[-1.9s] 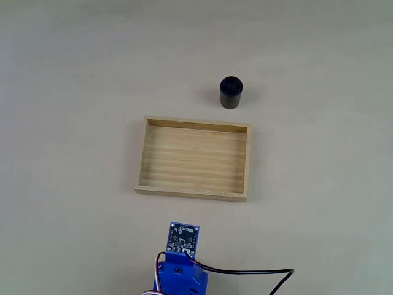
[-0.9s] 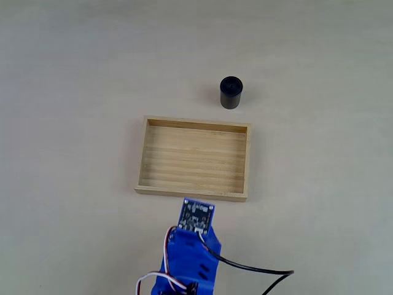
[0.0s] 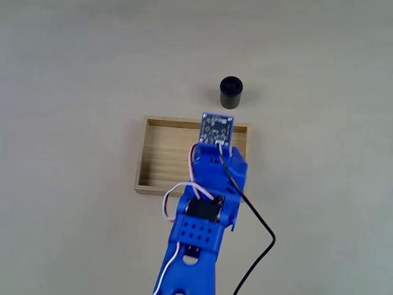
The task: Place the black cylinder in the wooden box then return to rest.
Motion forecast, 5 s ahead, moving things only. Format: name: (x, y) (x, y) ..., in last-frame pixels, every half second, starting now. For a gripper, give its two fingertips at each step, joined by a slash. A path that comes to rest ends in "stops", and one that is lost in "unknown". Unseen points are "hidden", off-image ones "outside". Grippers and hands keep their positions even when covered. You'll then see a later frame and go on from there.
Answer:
blue robot gripper: (222, 147)/(228, 149) (231, 123)/(239, 124) (224, 108)/(241, 110) (216, 99)/(242, 102) (216, 95)/(245, 98) (220, 92)/(250, 96) (220, 91)/(252, 94) (217, 85)/(247, 88) (217, 83)/(246, 85) (220, 84)/(246, 86) (222, 84)/(246, 86)

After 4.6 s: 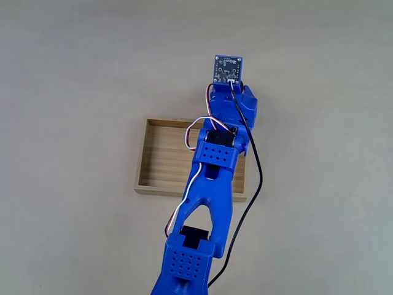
black cylinder: (232, 93) (233, 93) (234, 89) (233, 89) (221, 103) (200, 143) (200, 147) (200, 152) stops
blue robot gripper: (221, 84)/(246, 86) (222, 84)/(246, 86) (223, 79)/(247, 82) (222, 79)/(247, 82) (209, 93)/(233, 96) (187, 136)/(214, 139) (188, 140)/(214, 142) (188, 144)/(214, 146) stops

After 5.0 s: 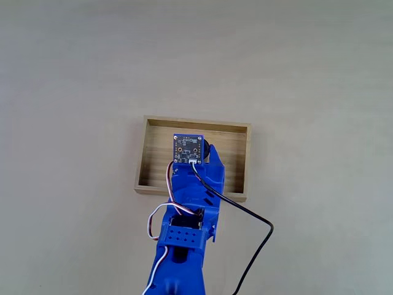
blue robot gripper: (186, 144)/(212, 145) (185, 144)/(212, 146) (180, 145)/(211, 146) (176, 143)/(210, 144) (172, 142)/(208, 142) (168, 140)/(207, 141) (162, 163)/(201, 164) (182, 212)/(192, 213) (183, 234)/(191, 235) (184, 256)/(190, 257) (183, 260)/(189, 261)

